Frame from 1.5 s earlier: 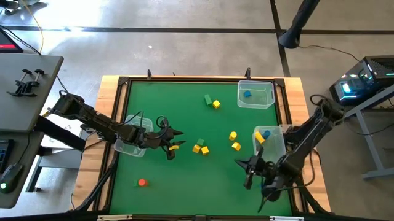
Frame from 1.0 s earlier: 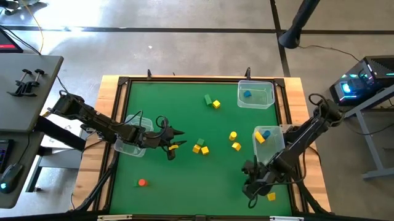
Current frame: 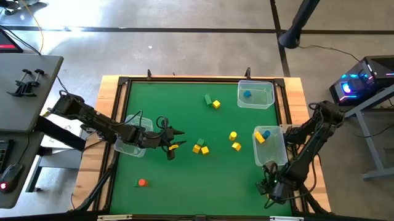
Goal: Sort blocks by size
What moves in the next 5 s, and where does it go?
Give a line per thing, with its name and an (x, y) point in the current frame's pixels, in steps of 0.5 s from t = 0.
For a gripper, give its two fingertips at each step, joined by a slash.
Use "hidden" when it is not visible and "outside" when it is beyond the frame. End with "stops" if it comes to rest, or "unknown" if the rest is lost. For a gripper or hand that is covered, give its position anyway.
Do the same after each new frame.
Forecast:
blue cube: hidden hidden hidden (233, 178) (213, 168) (192, 158) (191, 157) (190, 156) (187, 155) (175, 147) hidden
robot's left gripper: (185, 134)/(186, 141) (185, 134)/(186, 141) (185, 134)/(186, 141) (187, 139)/(187, 147) (185, 162)/(182, 168) (191, 157)/(189, 162) (196, 153)/(195, 160) (193, 151)/(193, 155) (192, 151)/(192, 156) (172, 141)/(173, 146) (141, 130)/(144, 134)
robot's right gripper: (266, 187)/(275, 184) (265, 188)/(271, 186) (259, 192)/(262, 189) (227, 183)/(228, 177) (202, 172)/(200, 165) (189, 163)/(187, 157) (187, 159)/(187, 153) (187, 159)/(187, 153) (188, 160)/(187, 152) (188, 155)/(189, 147) (188, 155)/(189, 147)

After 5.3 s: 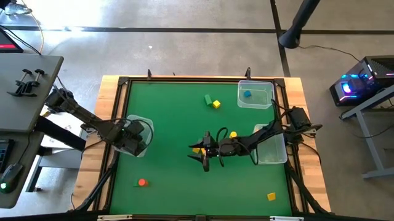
green cylinder: (208, 99) (208, 99) (208, 99) (208, 99) (208, 99) (208, 99) hidden hidden hidden hidden (198, 116)
robot's left gripper: (137, 132)/(141, 136) (139, 127)/(144, 132) (151, 120)/(157, 125) (172, 128)/(176, 135) (191, 137)/(193, 144) (199, 137)/(201, 144) (199, 137)/(201, 143) (200, 137)/(201, 144) (199, 137)/(201, 144) (199, 139)/(201, 146) (184, 132)/(187, 139)
robot's right gripper: (188, 155)/(189, 147) (188, 156)/(189, 147) (188, 156)/(189, 147) (188, 156)/(189, 147) (191, 136)/(193, 128) (207, 111)/(213, 107) (203, 105)/(209, 101) (203, 103)/(209, 98) (204, 102)/(209, 98) (203, 104)/(206, 101) (196, 118)/(199, 114)

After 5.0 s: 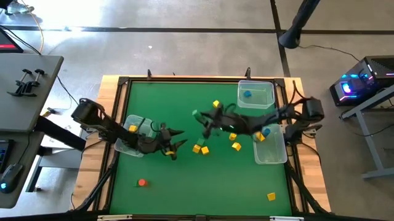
green cylinder: (198, 116) (193, 141) (193, 142) (193, 144) (194, 146) (193, 143) hidden hidden hidden hidden (225, 142)
robot's left gripper: (184, 132)/(187, 139) (199, 136)/(200, 146) (198, 140)/(199, 150) (198, 141)/(198, 147) (199, 146)/(199, 150) (195, 142)/(196, 145) stops
robot's right gripper: (196, 118)/(199, 114) (192, 144)/(192, 138) (193, 147)/(193, 141) (193, 147)/(193, 141) (193, 150)/(193, 144) (196, 148)/(197, 138) (192, 147)/(194, 136) (193, 148)/(195, 138) (194, 147)/(195, 140) (194, 145)/(195, 140) (214, 141)/(216, 136)

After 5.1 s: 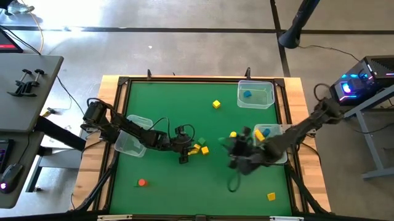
robot's right gripper: (222, 143)/(224, 138) (259, 142)/(263, 138) (263, 144)/(267, 141) (261, 146)/(266, 143) (259, 144)/(264, 140) (258, 143)/(264, 139) (255, 141)/(260, 136) (234, 152)/(236, 144) (233, 148)/(238, 139) (234, 149)/(239, 142) (231, 156)/(233, 152)

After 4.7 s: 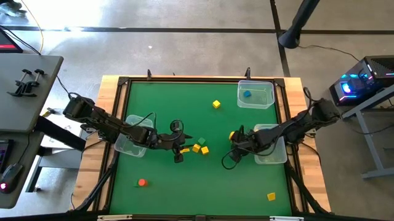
yellow cube: hidden hidden (225, 127) (241, 111) (251, 101) stops
robot's left gripper: (193, 138)/(193, 145) (192, 139)/(193, 145) (192, 139)/(193, 145) (192, 140)/(193, 147) (192, 140)/(193, 147) (191, 140)/(192, 147) (191, 140)/(192, 146) (194, 142)/(195, 148) (201, 139)/(202, 146) (201, 137)/(204, 145) (203, 138)/(204, 142)
robot's right gripper: (235, 149)/(238, 144) (223, 156)/(224, 151) (227, 113)/(229, 109) (247, 91)/(252, 88) (249, 95)/(255, 91) (243, 101)/(248, 96) (236, 121)/(241, 116) (220, 149)/(224, 142) (205, 154)/(208, 147) stops

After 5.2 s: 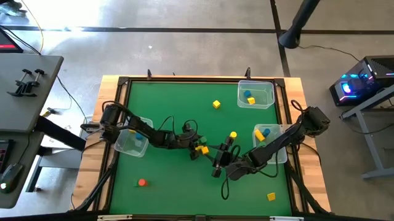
green cube: (203, 141) (200, 137) (190, 131) (177, 126) hidden hidden hidden hidden hidden hidden hidden
robot's left gripper: (203, 138)/(204, 142) (203, 135)/(204, 139) (197, 130)/(199, 134) (173, 121)/(176, 124) (150, 120)/(153, 124) (138, 130)/(141, 133) (137, 129)/(140, 132) (143, 139)/(146, 142) (138, 141)/(141, 144) stops

